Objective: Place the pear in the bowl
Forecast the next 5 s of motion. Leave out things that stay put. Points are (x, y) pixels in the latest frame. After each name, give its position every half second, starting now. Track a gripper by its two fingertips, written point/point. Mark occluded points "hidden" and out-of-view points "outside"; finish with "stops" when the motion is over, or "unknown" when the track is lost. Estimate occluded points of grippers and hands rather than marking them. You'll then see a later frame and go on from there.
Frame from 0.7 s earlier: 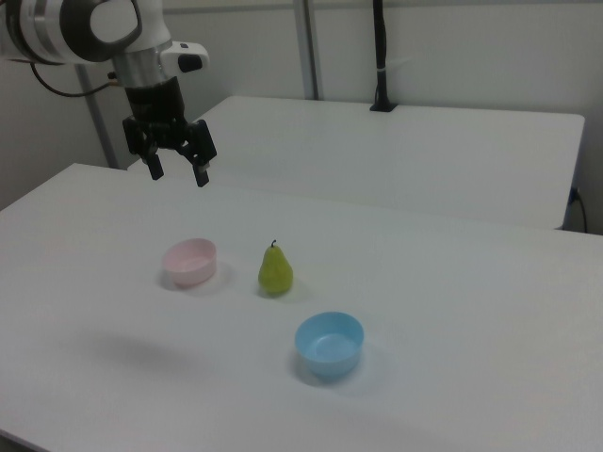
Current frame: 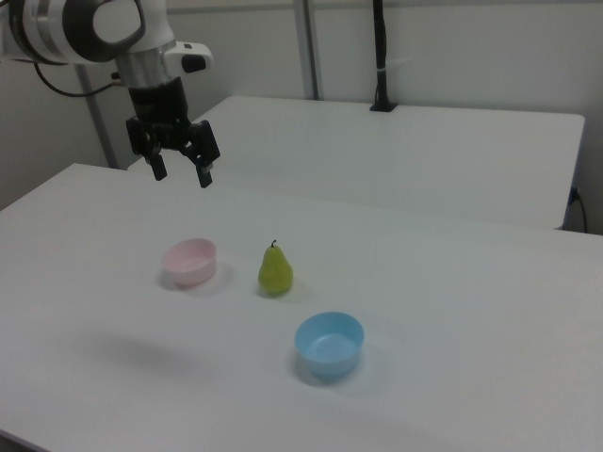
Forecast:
green pear: (275, 271) (275, 271) (275, 271) (275, 271) (275, 271) (278, 271) (280, 271) (255, 261) (225, 249) (194, 237) (191, 244)
gripper: (207, 185)/(165, 179) (211, 187)/(170, 181) (247, 197)/(206, 191) (274, 226)/(235, 221) (293, 256)/(254, 254) (300, 267)/(261, 268) (297, 276)/(269, 277) (294, 268)/(266, 269) (247, 245)/(221, 244) (208, 244)/(184, 243) (199, 249)/(175, 247)

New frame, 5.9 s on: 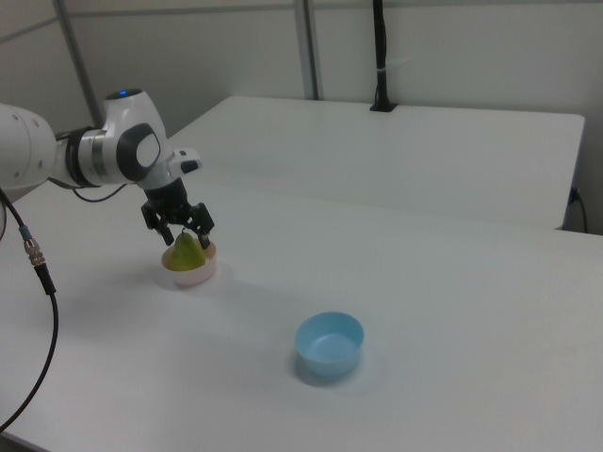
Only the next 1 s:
gripper: (206, 247)/(173, 244) (205, 210)/(170, 208) (200, 183)/(161, 180)

